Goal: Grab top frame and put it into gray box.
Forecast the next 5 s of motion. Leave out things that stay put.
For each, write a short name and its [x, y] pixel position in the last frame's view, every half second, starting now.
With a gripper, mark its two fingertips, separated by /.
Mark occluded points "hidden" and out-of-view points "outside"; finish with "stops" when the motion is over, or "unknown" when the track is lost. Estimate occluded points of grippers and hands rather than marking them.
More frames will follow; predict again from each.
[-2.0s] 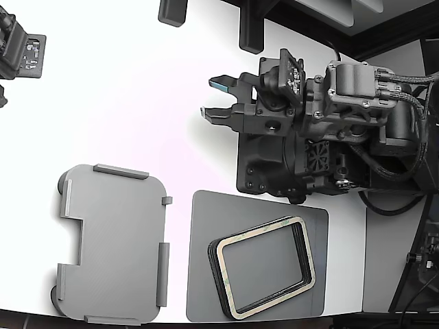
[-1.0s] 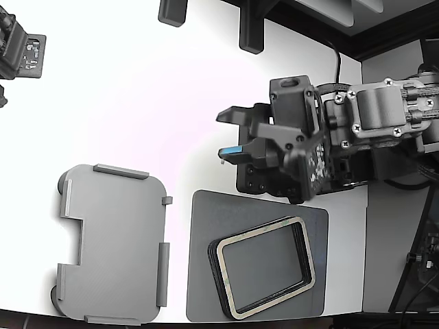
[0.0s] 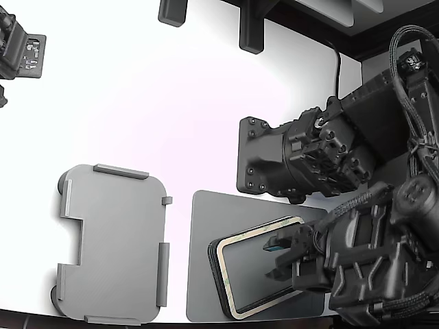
tan-faced rectangular frame: [267, 265] [267, 265] [267, 265] [267, 265] [267, 265] [267, 265] [267, 265] [267, 265] [267, 265] [269, 262] [279, 269]
black robot gripper: [263, 247]/[265, 275] [282, 263]/[288, 284] [292, 280]/[298, 305] [293, 283]/[294, 307] [291, 286]/[291, 307] [289, 286]/[289, 305] [289, 288]/[289, 303] [288, 289]/[289, 301] [287, 289]/[288, 298] [286, 290]/[287, 295] [297, 301]/[298, 306]

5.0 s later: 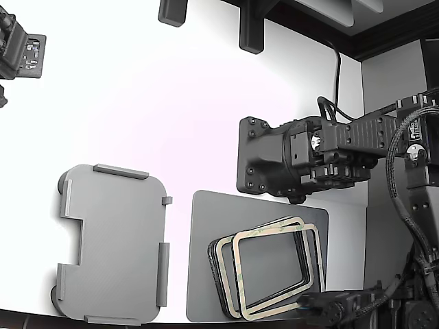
tan-faced rectangular frame: [279, 269] [264, 283] [232, 312] [145, 271] [129, 254] [120, 251] [118, 249] [118, 247] [117, 247] stops
black robot gripper: [297, 301]/[298, 306] [257, 306]/[258, 312] [213, 286]/[210, 281] [169, 212]/[166, 220] [167, 234]/[164, 240] [160, 235]/[158, 241] [158, 234]/[155, 240] [158, 233]/[155, 239] [156, 232]/[153, 238] [155, 232]/[152, 238] [154, 227]/[151, 238]

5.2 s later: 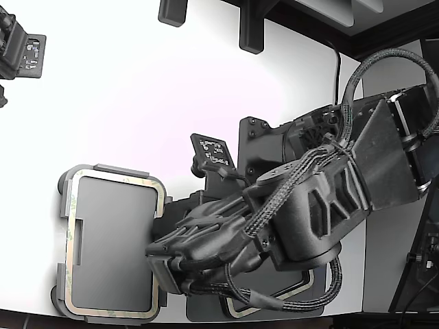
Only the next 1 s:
black robot gripper: [154, 225]/[151, 239] [162, 161]/[156, 177] [189, 76]/[180, 105]

